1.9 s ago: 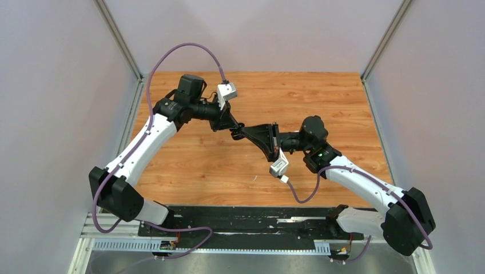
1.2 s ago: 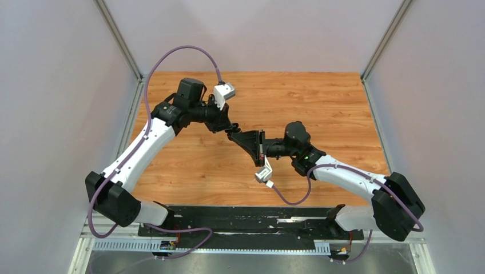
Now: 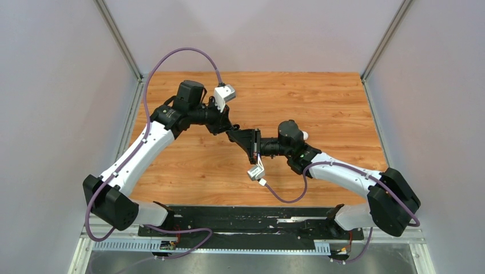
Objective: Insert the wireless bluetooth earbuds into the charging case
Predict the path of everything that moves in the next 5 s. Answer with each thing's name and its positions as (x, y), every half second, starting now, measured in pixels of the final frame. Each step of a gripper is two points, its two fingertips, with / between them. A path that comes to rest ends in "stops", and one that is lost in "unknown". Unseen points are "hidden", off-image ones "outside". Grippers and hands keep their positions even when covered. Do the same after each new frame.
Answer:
black charging case: (233, 132) (233, 132) (233, 132) (233, 133) (233, 134) (232, 134) (230, 134) (215, 136) (201, 138) (196, 139) (196, 139)
robot's left gripper: (233, 127)/(234, 128) (233, 127)/(234, 128) (232, 126)/(233, 127) (232, 127)/(233, 128) (232, 128)/(233, 129) (233, 127)/(234, 128) (227, 127)/(228, 128) (204, 126)/(205, 127) (194, 133)/(195, 133) stops
robot's right gripper: (229, 136)/(229, 135) (229, 136)/(229, 135) (229, 135)/(228, 134) (232, 137)/(229, 133) (233, 136)/(230, 132) (234, 136)/(231, 131) (237, 136)/(235, 129) (239, 145)/(238, 137) (239, 172)/(234, 165) (231, 177)/(225, 171) (227, 178)/(223, 174)

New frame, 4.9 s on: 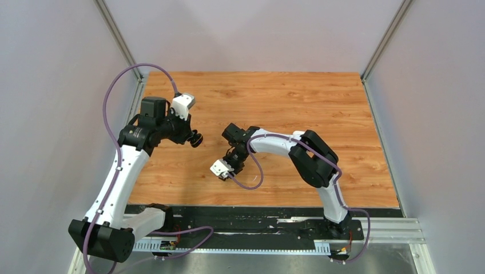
black charging case: (196, 139) (196, 140) (196, 141) (198, 142) (204, 145) (214, 144) (220, 143) (219, 145) stops
robot's left gripper: (190, 133)/(192, 134) (191, 134)/(192, 135) (190, 135)/(192, 135) (192, 136)/(193, 137) (201, 140)/(202, 141) (217, 137)/(218, 138) (218, 135)/(218, 136) (216, 139)/(217, 139) stops
robot's right gripper: (227, 178)/(223, 174) (228, 181)/(223, 177) (226, 180)/(223, 178) (223, 182)/(223, 181) (230, 158)/(230, 157) (228, 151)/(228, 151) (220, 146)/(220, 145) (214, 143)/(214, 143) (215, 146)/(215, 145) stops

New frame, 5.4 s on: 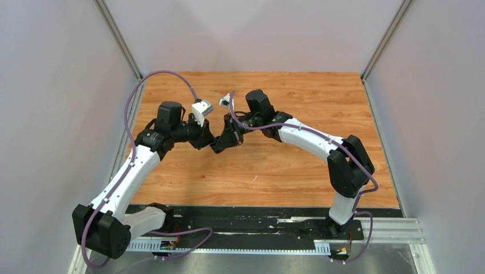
black charging case: (217, 145) (216, 145) (216, 144) (216, 144) (216, 143) (218, 143) (221, 141) (221, 139) (228, 153) (236, 159) (239, 154)
robot's left gripper: (216, 139)/(216, 140) (214, 139)/(215, 140) (214, 138)/(215, 139) (214, 138)/(215, 139) (214, 138)/(215, 138) (215, 137)/(216, 138) (218, 134)/(219, 135) (218, 133)/(219, 134) (227, 145)/(228, 146) (234, 157)/(235, 158) (238, 148)/(239, 149)
robot's right gripper: (215, 148)/(215, 147) (215, 148)/(216, 146) (216, 145)/(218, 143) (218, 148)/(220, 146) (220, 149)/(223, 147) (226, 139)/(236, 128) (221, 140)/(230, 129) (220, 138)/(228, 127) (254, 133)/(261, 122) (267, 143)/(275, 132) (267, 142)/(276, 132)

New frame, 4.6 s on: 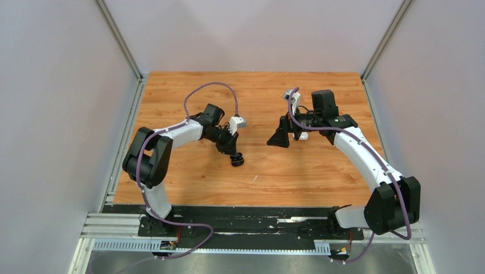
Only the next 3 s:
black charging case: (237, 160) (239, 152) (241, 151) (241, 151) (243, 150) hidden (259, 139)
robot's left gripper: (236, 154)/(237, 155) (238, 147)/(239, 148) (238, 135)/(241, 138) (203, 118)/(208, 121) (194, 130)/(199, 132) (197, 129)/(202, 130) (186, 120)/(203, 125)
robot's right gripper: (267, 142)/(275, 132) (267, 143)/(276, 132) (262, 152)/(263, 134) (248, 158)/(241, 141) (243, 157)/(240, 149) (255, 148)/(253, 139) (260, 101)/(272, 85)

